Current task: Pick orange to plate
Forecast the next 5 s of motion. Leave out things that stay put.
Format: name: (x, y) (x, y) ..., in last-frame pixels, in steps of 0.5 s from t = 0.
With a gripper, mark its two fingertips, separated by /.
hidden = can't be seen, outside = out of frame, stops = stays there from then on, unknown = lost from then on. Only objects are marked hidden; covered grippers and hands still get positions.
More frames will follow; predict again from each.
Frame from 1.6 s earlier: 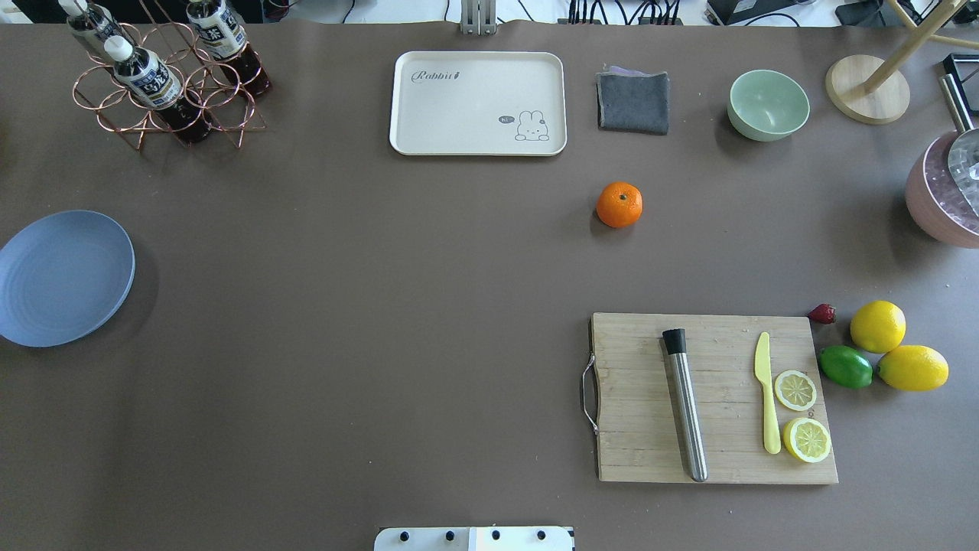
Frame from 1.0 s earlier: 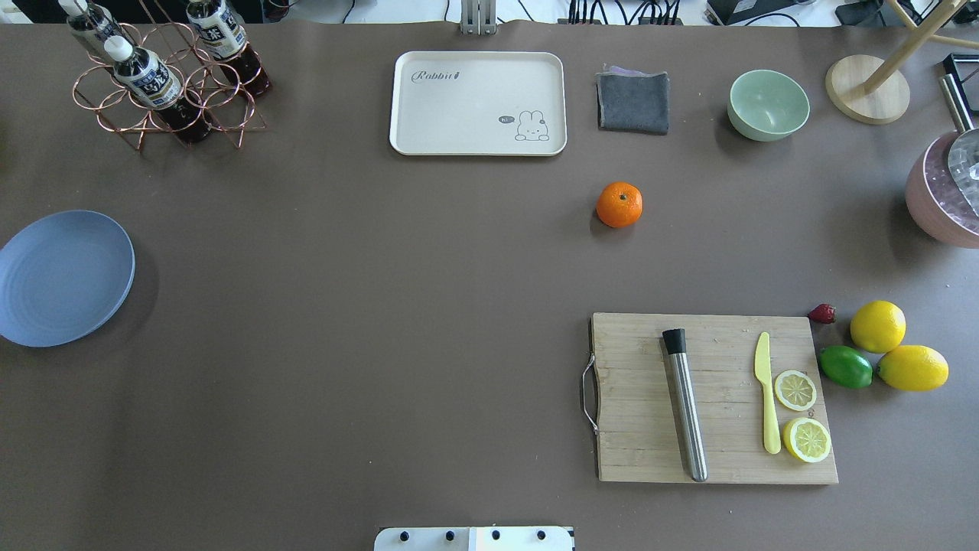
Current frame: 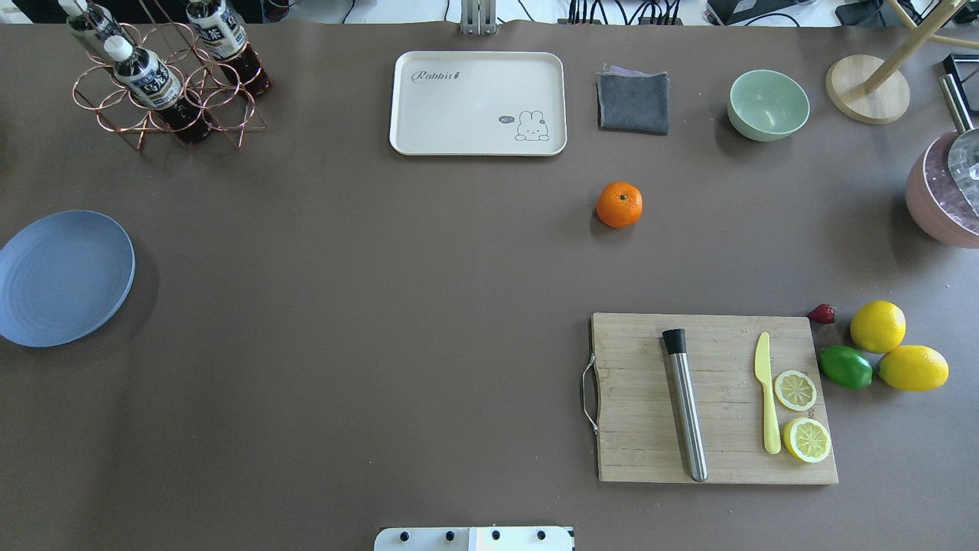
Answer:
blue plate: (63, 279) (63, 279) (63, 279) (63, 279) (63, 279) (63, 279) (63, 279) (63, 279) (63, 279) (84, 274) (164, 257)
robot's left gripper: outside outside outside outside outside outside outside outside outside/(5, 261) outside/(2, 262) (38, 244)/(41, 244)
robot's right gripper: outside outside outside outside outside outside outside outside outside (968, 233)/outside (865, 196)/(913, 180)

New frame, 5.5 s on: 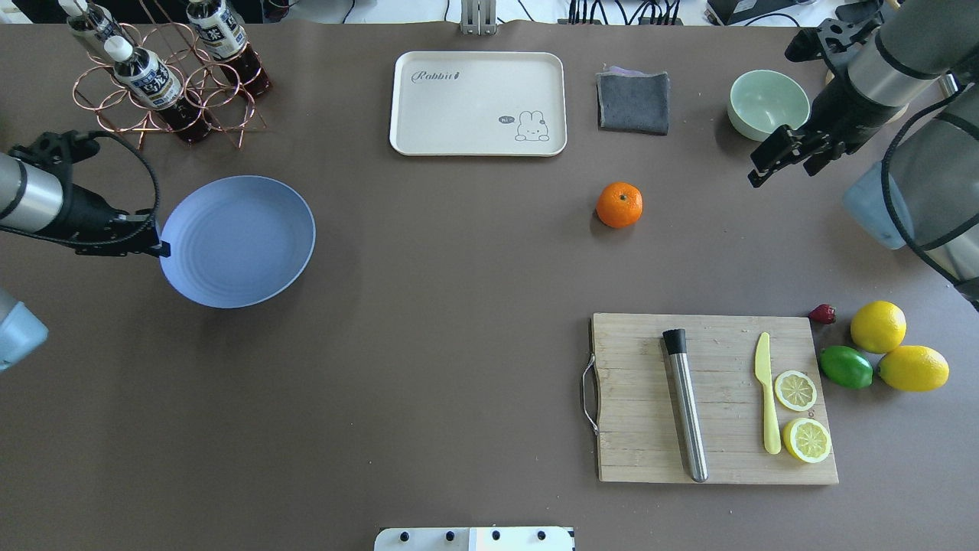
blue plate: (237, 242) (328, 277) (418, 313) (466, 333) (479, 341) (491, 347) stops
orange: (620, 205) (620, 205) (620, 205) (616, 202) (609, 197) (598, 197) (550, 244) (510, 286) (504, 311) (499, 336) (497, 343)
robot's left gripper: (162, 252)/(164, 251) (279, 283)/(281, 282) (360, 337)/(362, 336) (408, 365)/(410, 364) (423, 376)/(428, 374) (387, 355)/(436, 332) (301, 282)/(356, 259) (224, 233)/(279, 217) (218, 228)/(273, 212) (218, 228)/(273, 212) (202, 227)/(257, 214)
robot's right gripper: (754, 183)/(805, 171) (662, 188)/(715, 178) (607, 197)/(657, 191) (604, 204)/(653, 197) (597, 212)/(647, 204) (580, 197)/(620, 192) (529, 220)/(573, 215) (482, 306)/(527, 299) (472, 344)/(517, 336) (475, 351)/(523, 342) (526, 313)/(585, 305)

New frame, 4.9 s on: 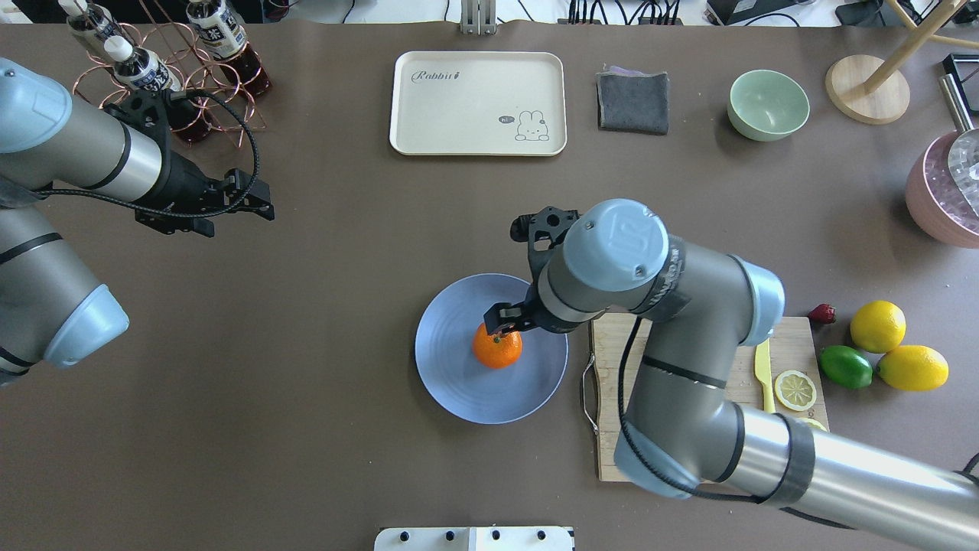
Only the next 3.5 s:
robot's left gripper: (211, 228)/(266, 213) (104, 213)/(161, 212) outside outside outside outside stops
robot's right gripper: (504, 329)/(562, 320) (683, 234)/(738, 224) (913, 226)/(964, 204) outside outside stops

